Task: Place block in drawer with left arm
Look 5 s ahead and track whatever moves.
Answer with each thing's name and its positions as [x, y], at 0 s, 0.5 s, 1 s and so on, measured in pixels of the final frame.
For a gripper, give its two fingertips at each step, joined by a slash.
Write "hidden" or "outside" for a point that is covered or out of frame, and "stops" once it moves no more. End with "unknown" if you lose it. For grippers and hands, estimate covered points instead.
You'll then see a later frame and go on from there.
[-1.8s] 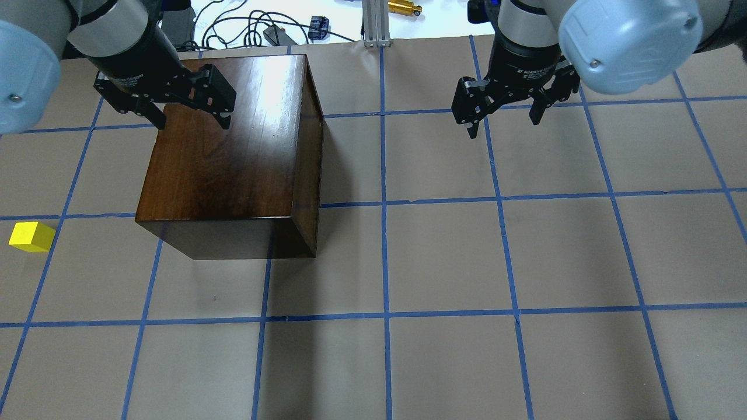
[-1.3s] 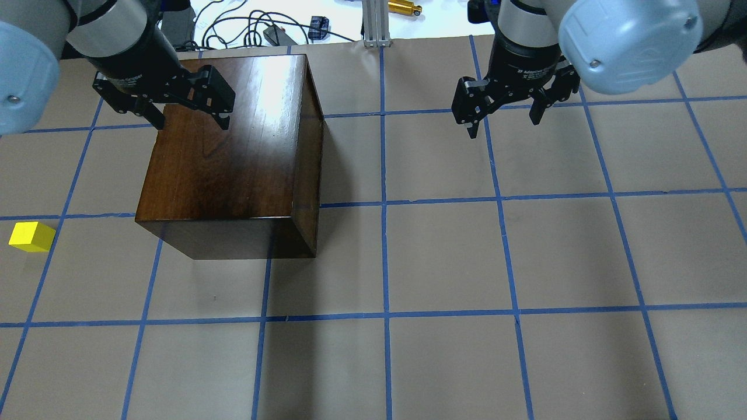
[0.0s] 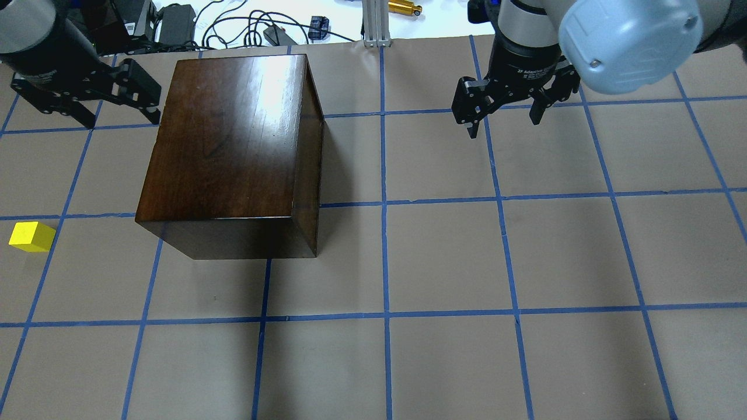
wooden drawer with metal handle: hidden hidden hidden hidden hidden hidden hidden hidden [209, 155] [194, 156] [180, 157]
left gripper: [90, 126]/[155, 123] [85, 137]/[140, 131] [79, 147]/[124, 140] [80, 157]/[115, 147] [111, 160]/[140, 148] [126, 163]/[148, 147] [137, 165]/[155, 146] [142, 167]/[157, 147] [144, 168]/[158, 147] [121, 174]/[136, 152] [101, 179]/[116, 157]

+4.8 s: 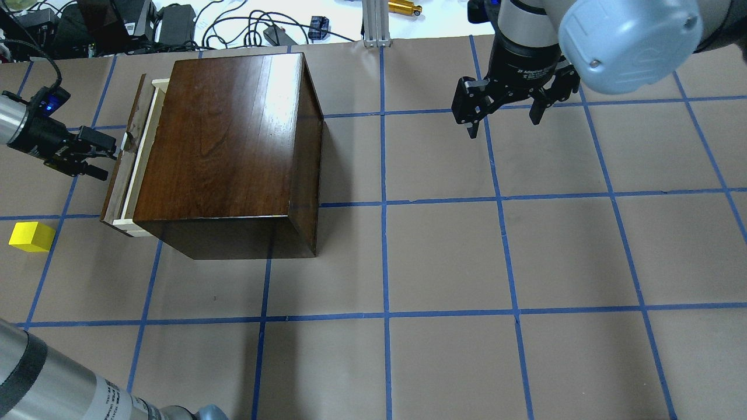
wooden drawer with metal handle: [184, 156] [169, 158] [151, 159] stops
left gripper: [106, 177]/[121, 155] [91, 183]/[103, 161] [69, 186]/[82, 165] [54, 184]/[75, 168] [12, 173]/[40, 164] outside outside [95, 146]/[159, 134] [149, 135]/[214, 127] [165, 129]/[229, 124] [159, 127]/[224, 124]

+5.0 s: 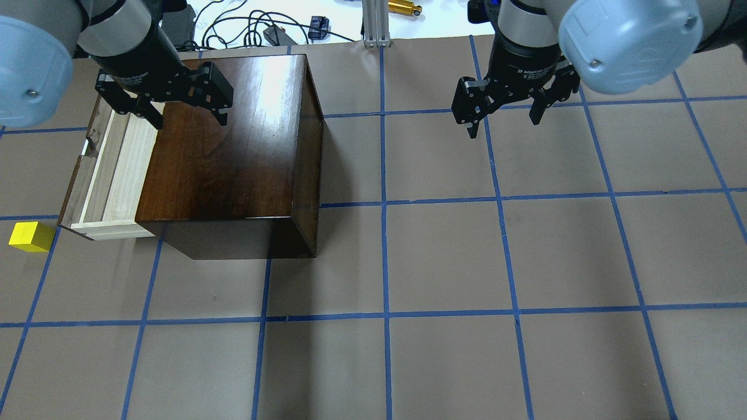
left gripper: [160, 127]/[224, 124] [126, 130]/[190, 128] [48, 154]/[104, 147] outside outside outside outside outside outside [33, 257]/[47, 220] [35, 254]/[46, 222]

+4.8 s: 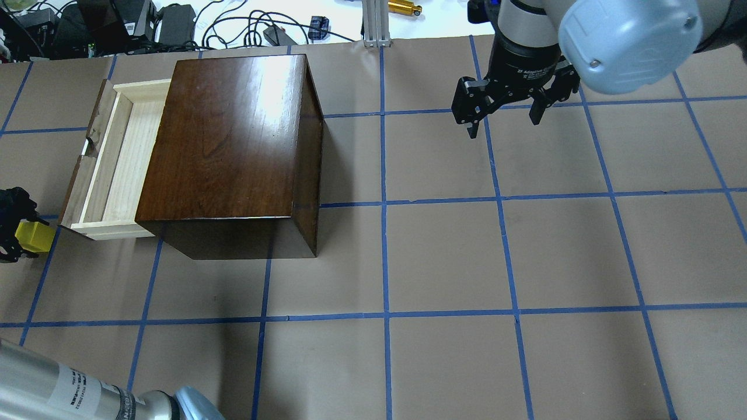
yellow block: [34, 237] [30, 234] [19, 229] hidden hidden hidden [117, 142] [125, 153] [133, 165] stops
left gripper: [36, 255]/[49, 223] [32, 251]/[38, 220] [21, 245]/[23, 212] outside outside outside [118, 161]/[120, 121] [126, 170]/[132, 134] [131, 179]/[143, 146] [94, 183]/[110, 142] [79, 179]/[102, 138]

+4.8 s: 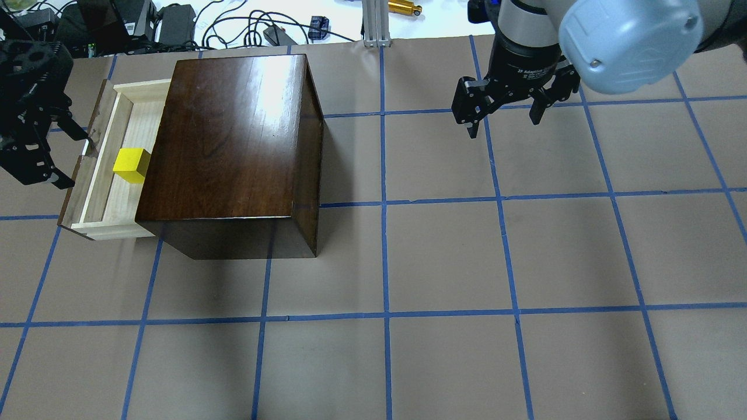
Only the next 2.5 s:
left gripper: [70, 186]/[88, 139] [97, 168]/[130, 136] [123, 150]/[172, 133] [150, 133]/[214, 130] [155, 135]/[222, 131] [158, 139]/[224, 133]

